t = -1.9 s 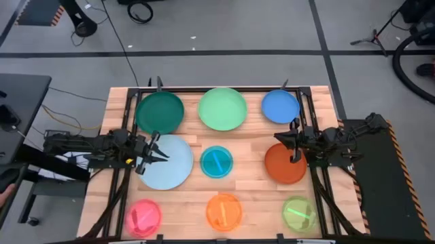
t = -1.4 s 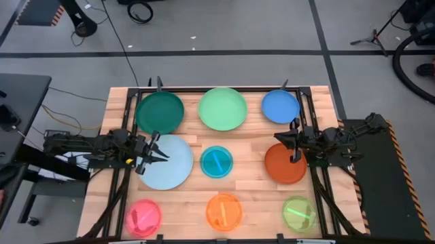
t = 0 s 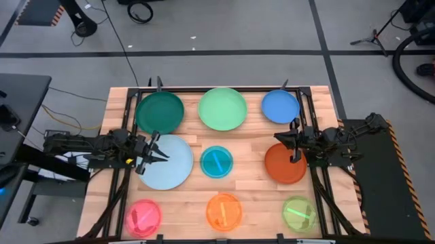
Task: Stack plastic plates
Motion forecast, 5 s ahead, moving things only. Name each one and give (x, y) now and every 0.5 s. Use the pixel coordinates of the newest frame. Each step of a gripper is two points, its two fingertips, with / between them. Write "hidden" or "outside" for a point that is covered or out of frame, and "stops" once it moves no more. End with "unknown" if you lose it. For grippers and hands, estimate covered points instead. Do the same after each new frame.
red-orange plate: (285, 163) (285, 163) (285, 163) (285, 163) (285, 163) (285, 163) (285, 163) (285, 163) (285, 163) (285, 161) (279, 153)
robot's right gripper: (274, 135)/(274, 134) (274, 134)/(275, 133) (282, 164)/(282, 163) (273, 165)/(272, 164) (271, 187)/(270, 185) (267, 203)/(266, 192) (268, 199)/(268, 188) (266, 196)/(266, 181) (271, 182)/(275, 168) (274, 178)/(280, 168) (274, 175)/(275, 174)

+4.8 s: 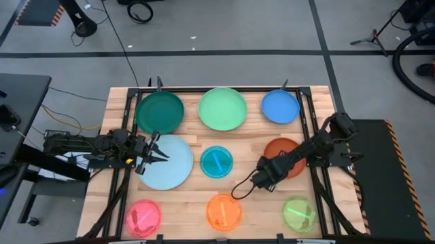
red-orange plate: (284, 159) (271, 145) (280, 97) (279, 103) (278, 110) (277, 113) (275, 115) (276, 115) (276, 110) (239, 113) (228, 108)
robot's right gripper: (274, 175)/(278, 170) (265, 159)/(265, 159) (271, 112)/(271, 111) (273, 116)/(274, 116) (269, 124)/(272, 117) (269, 127)/(273, 120) (266, 129)/(269, 121) (267, 130)/(270, 123) (270, 126)/(270, 125) (245, 131)/(245, 130) (236, 125)/(236, 124)

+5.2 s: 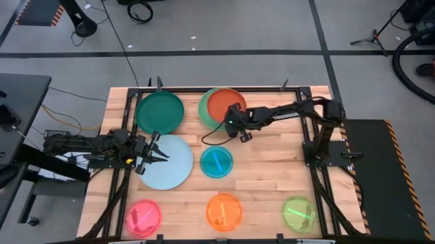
robot's left gripper: (169, 158)/(168, 161) (169, 158)/(168, 161) (169, 158)/(168, 161) (169, 158)/(168, 161) (169, 158)/(168, 161) (169, 158)/(168, 161) (169, 158)/(168, 161) (169, 158)/(168, 161) (169, 157)/(168, 160) (158, 150)/(157, 153) (169, 142)/(168, 145)
robot's right gripper: (234, 123)/(233, 122) (229, 121)/(229, 119) (228, 118)/(227, 110) (217, 123)/(219, 111) (211, 143)/(214, 129) (204, 157)/(206, 142) (193, 167)/(192, 151) (198, 159)/(196, 145) (200, 160)/(197, 147) stops

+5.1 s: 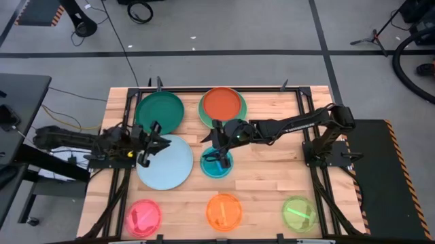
red-orange plate: (222, 104) (222, 104) (222, 104) (222, 104) (222, 104) (222, 104) (222, 104) (222, 104) (222, 104) (215, 102) (197, 98)
light green plate: (223, 108) (223, 108) (223, 108) (223, 108) (223, 108) (223, 108) (223, 108) (223, 108) (223, 108) (216, 107) (200, 102)
robot's left gripper: (171, 142)/(170, 145) (192, 135)/(192, 140) (199, 126)/(201, 134) (204, 128)/(205, 136) (217, 133)/(219, 142) (229, 129)/(231, 136) (230, 130)/(231, 136) (228, 124)/(229, 130) (225, 125)/(226, 131) (225, 129)/(225, 131) (216, 126)/(217, 126)
robot's right gripper: (203, 157)/(200, 144) (203, 151)/(201, 138) (204, 154)/(201, 140) (206, 154)/(203, 141) (212, 147)/(210, 133) (238, 139)/(239, 126) (248, 155)/(249, 144) (250, 162)/(251, 150) stops

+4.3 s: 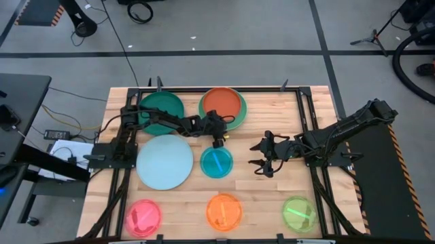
red-orange plate: (222, 104) (204, 99) (186, 95) (162, 102) (152, 106) (156, 109) (160, 111) (160, 111) (159, 109) (164, 125) (169, 146)
light green plate: (223, 108) (207, 104) (190, 99) (165, 106) (158, 109) (161, 112) (164, 115) (164, 115) (163, 112) (164, 130) (164, 153)
dark green plate: (160, 113) (160, 113) (160, 113) (160, 113) (160, 113) (162, 115) (163, 117) (163, 117) (163, 114) (164, 132) (166, 155)
robot's left gripper: (225, 127)/(226, 133) (222, 130)/(222, 130) (206, 115)/(207, 115) (185, 114)/(185, 114) (178, 116)/(179, 117) (182, 121)/(184, 123) (183, 122)/(188, 128) (181, 122)/(186, 127) (182, 124)/(185, 127) (184, 130)/(185, 132) (171, 174)/(171, 175)
robot's right gripper: (249, 162)/(250, 150) (249, 163)/(250, 151) (249, 163)/(250, 151) (249, 164)/(250, 153) (247, 157)/(249, 146) (246, 159)/(246, 147) (246, 159)/(246, 148) (246, 159)/(247, 148) (245, 156)/(246, 145) (244, 148)/(247, 137) (240, 167)/(242, 155)

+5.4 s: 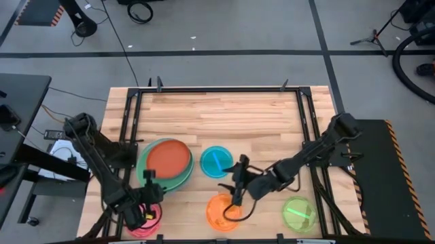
red-orange plate: (168, 159) (167, 160) (167, 161) (167, 161) (167, 161) (166, 162) (164, 164) stops
translucent teal plate: (217, 162) (217, 162) (217, 162) (217, 162) (217, 162) (217, 162) (217, 161) (216, 161) (213, 160) (197, 159) (181, 159)
robot's left gripper: (167, 190)/(167, 191) (163, 188)/(163, 196) (158, 201)/(158, 210) (161, 173)/(163, 180) (168, 152)/(171, 157) (170, 150)/(173, 155) (168, 156)/(170, 162) (178, 182)/(177, 189) (165, 201)/(162, 209) (158, 217)/(152, 224) (171, 212)/(166, 220)
robot's right gripper: (219, 184)/(222, 171) (213, 190)/(214, 177) (217, 183)/(217, 173) (220, 180)/(220, 171) (218, 181)/(219, 172) (220, 186)/(220, 177) (219, 182)/(218, 173) (220, 179)/(219, 174) (224, 174)/(223, 170) (214, 172)/(214, 172) (192, 173)/(192, 173)

